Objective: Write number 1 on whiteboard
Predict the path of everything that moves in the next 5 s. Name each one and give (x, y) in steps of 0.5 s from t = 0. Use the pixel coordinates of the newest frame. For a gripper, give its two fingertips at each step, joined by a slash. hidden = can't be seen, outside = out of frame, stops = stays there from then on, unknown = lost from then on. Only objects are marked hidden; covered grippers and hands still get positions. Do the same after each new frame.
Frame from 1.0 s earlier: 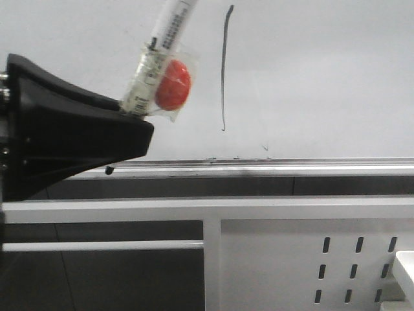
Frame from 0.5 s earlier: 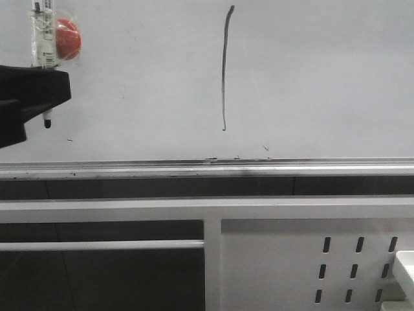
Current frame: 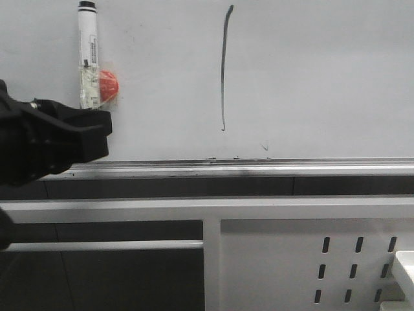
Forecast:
white marker with taped red magnet: (91, 76) (81, 77) stops
black robot gripper: (106, 124)/(85, 122) (107, 126)/(83, 121) (121, 123)/(74, 114) (66, 119)/(24, 113) (36, 133)/(0, 128) (68, 86)/(32, 80) outside outside outside outside outside

